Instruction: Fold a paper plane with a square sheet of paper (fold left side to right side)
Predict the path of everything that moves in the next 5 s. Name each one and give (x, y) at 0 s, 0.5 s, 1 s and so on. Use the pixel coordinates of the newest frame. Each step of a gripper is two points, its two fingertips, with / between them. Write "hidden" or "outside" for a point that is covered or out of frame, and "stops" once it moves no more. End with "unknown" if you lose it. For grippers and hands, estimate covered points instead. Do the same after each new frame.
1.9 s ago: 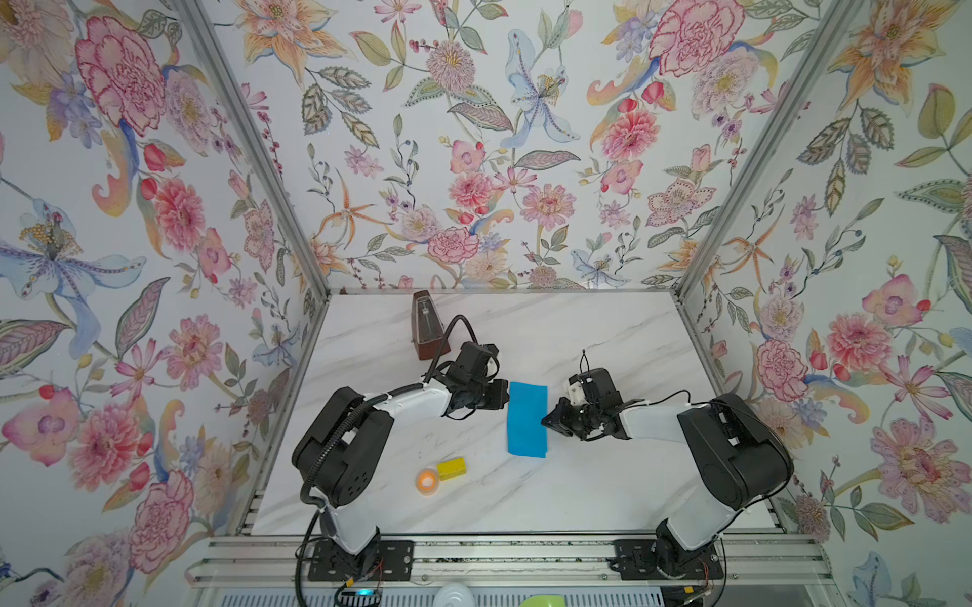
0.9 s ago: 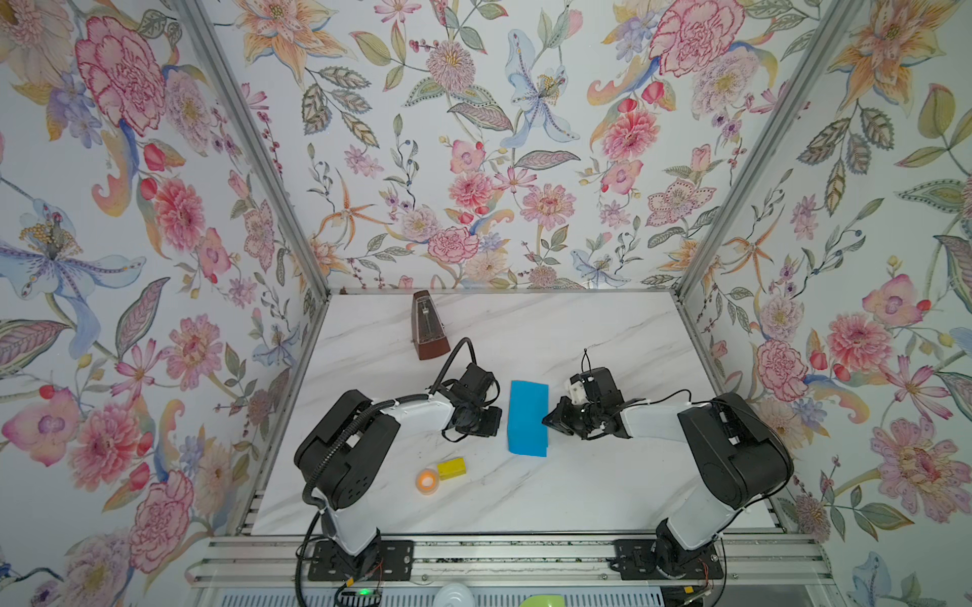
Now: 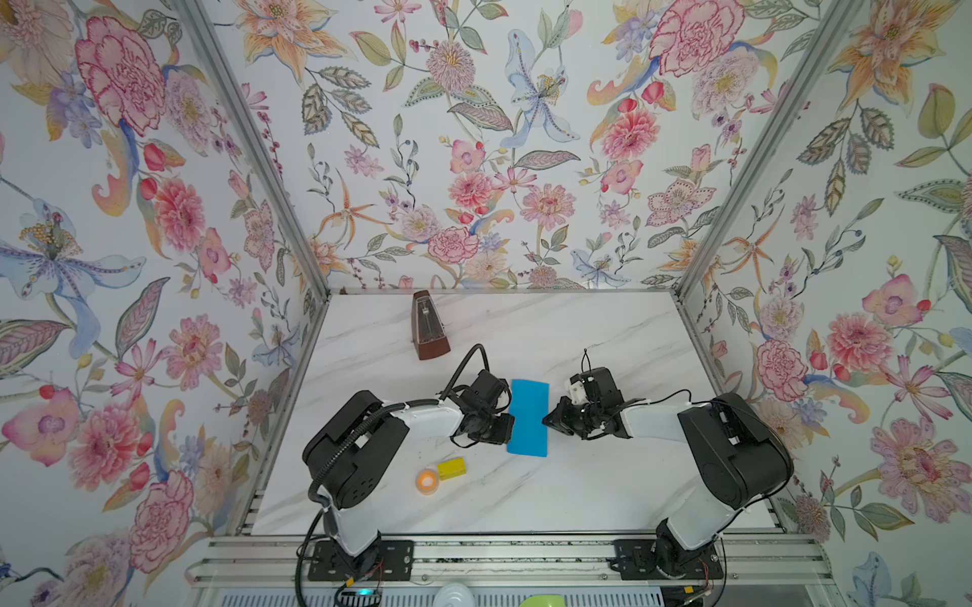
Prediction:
robot's left gripper: (509, 437)/(509, 437) (500, 437)/(500, 437) (517, 437)/(518, 437) (501, 445)/(501, 445) (515, 440)/(515, 440) (513, 451)/(513, 451) (499, 454)/(499, 454) (522, 442)/(532, 451) (521, 435)/(535, 449) (523, 437)/(532, 447) (525, 438)/(528, 442)

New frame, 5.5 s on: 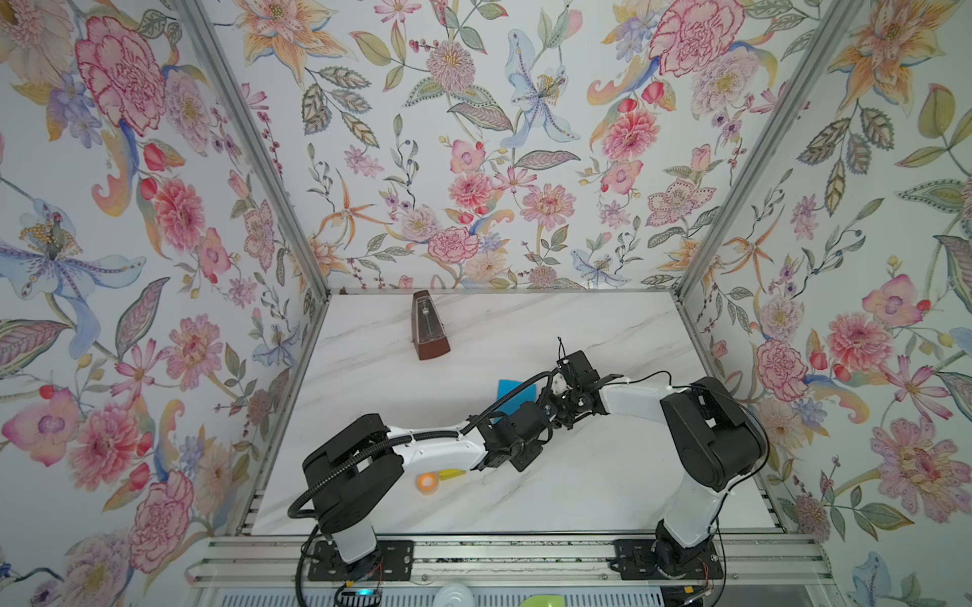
blue folded paper sheet: (515, 416) (526, 417) (532, 417) stops
robot's left gripper: (527, 442)/(527, 442) (552, 436)/(552, 436) (556, 432)/(556, 432) (542, 434)/(542, 434) (525, 425)/(525, 425) stops
robot's right gripper: (526, 417)/(531, 420) (561, 418)/(568, 422) (555, 436)/(556, 437) (553, 438)/(554, 439) (552, 438)/(553, 439) (552, 439)/(553, 439) (552, 439)/(553, 440) (552, 439)/(554, 440) (546, 430)/(553, 434) (536, 421)/(544, 428) (533, 417)/(539, 423)

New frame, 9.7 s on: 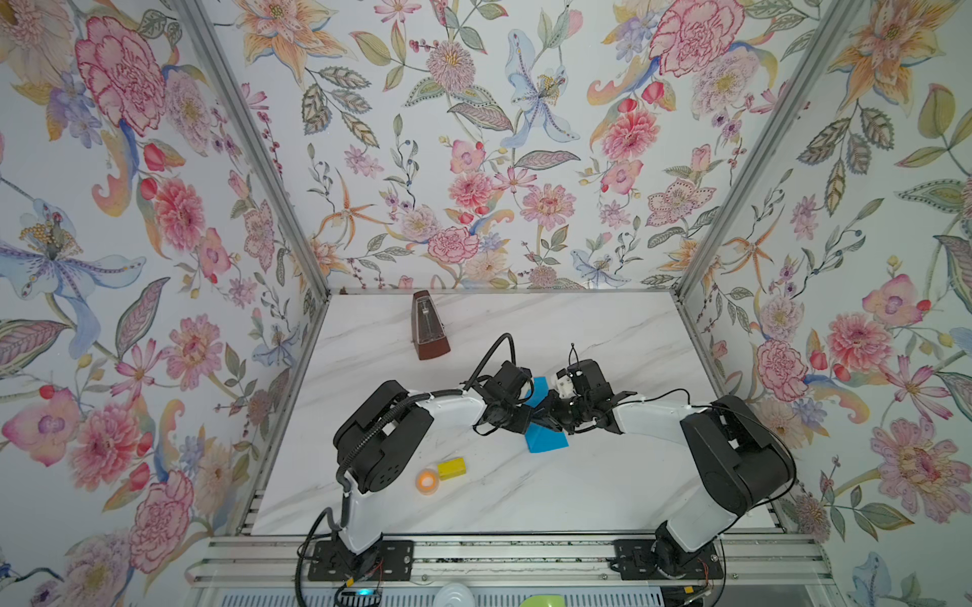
blue folded paper sheet: (539, 413) (539, 413) (547, 420) (556, 427) (562, 437) (561, 439) (557, 441) (549, 443) (541, 446) stops
robot's left gripper: (525, 422)/(525, 422) (525, 422)/(525, 422) (526, 421)/(526, 421) (531, 421)/(531, 421) (544, 433)/(544, 433) (545, 433)/(545, 434) (542, 431)/(543, 431) (525, 409)/(529, 411) (530, 438)/(531, 438) (526, 449)/(527, 449) (522, 452)/(522, 453)
robot's right gripper: (527, 416)/(530, 418) (532, 425)/(534, 427) (539, 431)/(542, 433) (555, 445)/(558, 447) (550, 431)/(553, 432) (551, 446)/(553, 447) (549, 449)/(551, 450) (535, 453)/(535, 453) stops

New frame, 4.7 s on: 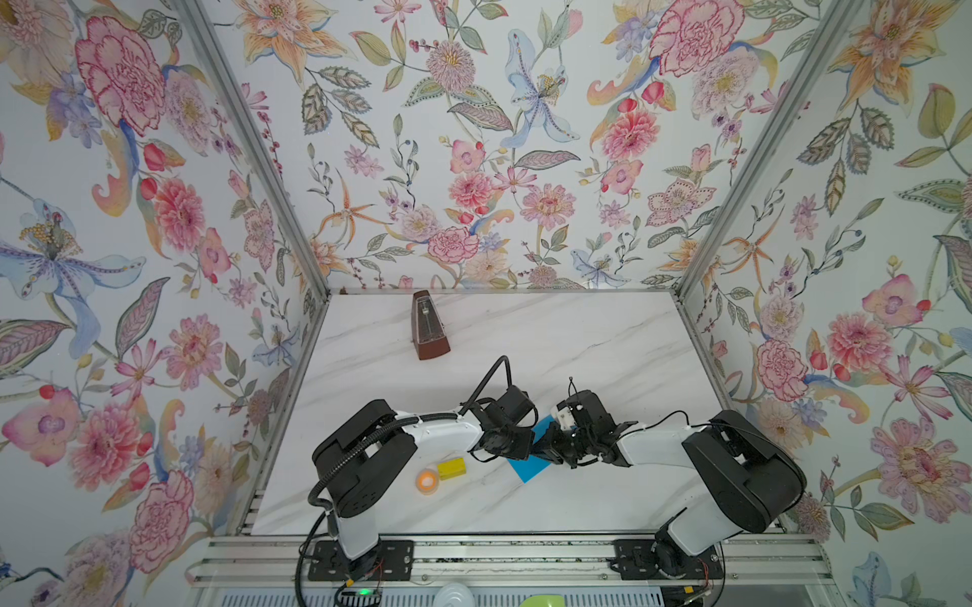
robot's left gripper: (525, 450)/(525, 450) (517, 452)/(517, 452) (493, 449)/(493, 449) (496, 437)/(497, 437) (518, 446)/(518, 446) (517, 449)/(517, 449) (518, 448)/(518, 448) (518, 448)/(518, 448) (518, 448)/(518, 448) (516, 449)/(517, 449) (514, 459)/(518, 459)
robot's right gripper: (530, 452)/(531, 452) (530, 452)/(530, 452) (530, 451)/(531, 452) (530, 450)/(531, 451) (531, 450)/(532, 451) (530, 452)/(531, 452) (536, 454)/(537, 455) (564, 461)/(565, 462) (549, 451)/(552, 453) (537, 450)/(538, 450) (525, 439)/(526, 440)

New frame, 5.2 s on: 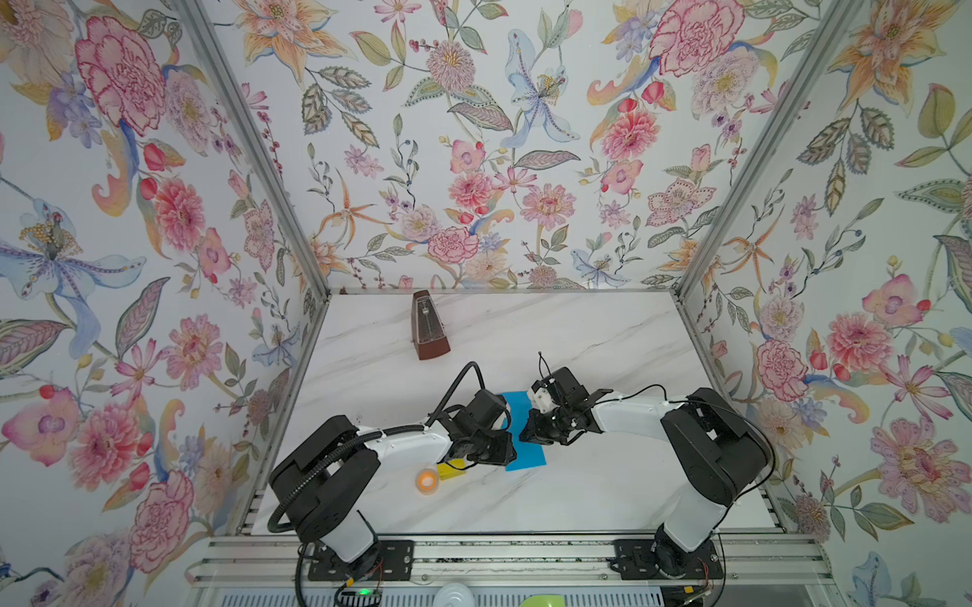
blue folded paper sheet: (522, 429) (518, 432) (518, 432) (518, 432) (518, 430) (497, 395) (518, 410) (531, 423) (527, 424) (520, 427) (512, 431)
robot's left gripper: (508, 455)/(515, 456) (483, 417)/(497, 414) (496, 409)/(508, 406) (502, 441)/(510, 439) (503, 444)/(504, 444) (489, 406)/(489, 406) (516, 420)/(523, 423) (527, 407)/(548, 414) (489, 397)/(509, 400) (484, 405)/(500, 408) (477, 426)/(493, 426)
robot's right gripper: (520, 439)/(521, 439) (520, 442)/(521, 442) (519, 442)/(520, 442) (519, 442)/(520, 442) (519, 442)/(521, 443) (545, 420)/(548, 421) (581, 413)/(584, 415) (580, 425)/(588, 430) (555, 415)/(562, 420) (532, 403)/(535, 404) (524, 409)/(530, 411)

